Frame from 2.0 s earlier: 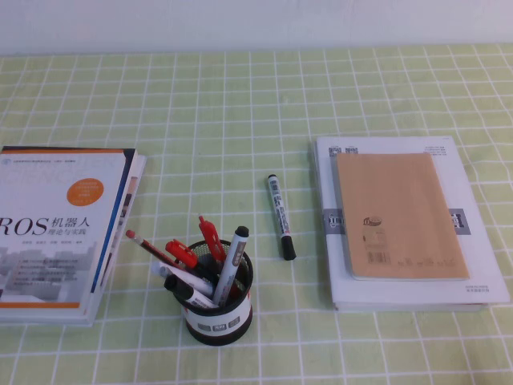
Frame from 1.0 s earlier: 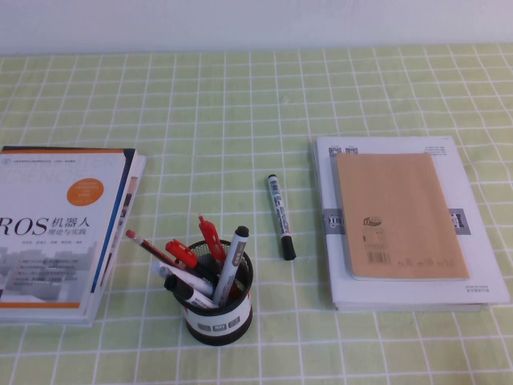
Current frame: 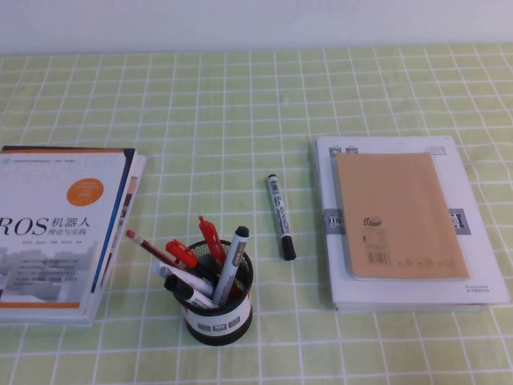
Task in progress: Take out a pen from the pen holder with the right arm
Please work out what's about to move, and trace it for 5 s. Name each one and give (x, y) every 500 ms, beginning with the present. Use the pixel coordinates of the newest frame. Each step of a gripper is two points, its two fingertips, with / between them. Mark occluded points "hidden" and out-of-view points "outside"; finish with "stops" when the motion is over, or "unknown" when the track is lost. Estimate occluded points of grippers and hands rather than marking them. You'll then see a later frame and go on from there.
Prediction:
black robot gripper: outside outside (343, 242)/(350, 234) (282, 233)/(312, 221) (232, 225)/(280, 211) (234, 233)/(280, 218) (230, 241)/(275, 227) (220, 240)/(265, 227) (214, 232)/(258, 221) (214, 232)/(256, 222) (211, 234)/(251, 222)

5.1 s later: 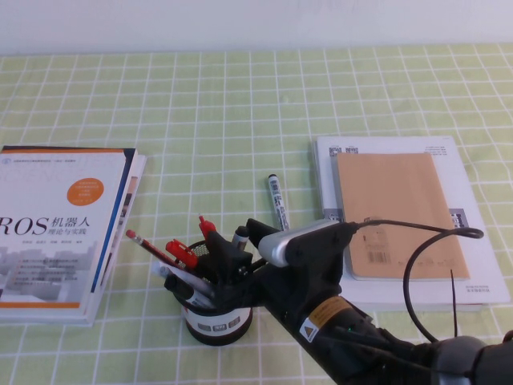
white marker with black cap: (228, 275) (227, 275) (224, 274) (227, 252) (268, 233) (317, 226) (300, 225) (296, 214) stops
white marker with black cap: (200, 301) (200, 301) (200, 301) (221, 297) (236, 290) (239, 285) stops
black robot gripper: (210, 234)/(250, 222) (215, 232)/(240, 225) (216, 229)/(235, 225) (217, 198)/(236, 191) (248, 169)/(267, 160) (286, 158)/(304, 151) (273, 174)/(290, 173) (276, 169)/(294, 169) (276, 168)/(295, 168) (276, 167)/(297, 167) (322, 193)/(340, 191)

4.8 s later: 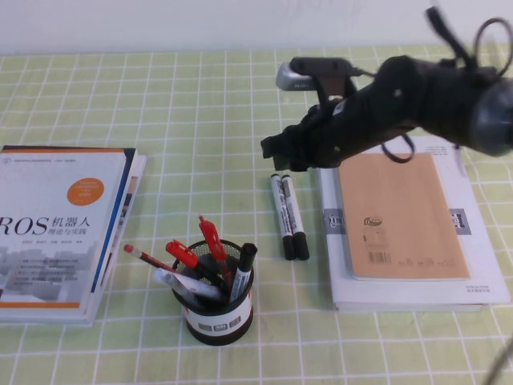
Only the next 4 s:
black robot gripper: (276, 166)/(298, 167) (391, 234)/(403, 227) (470, 292)/(477, 281) (485, 319)/(494, 309) outside outside outside outside outside

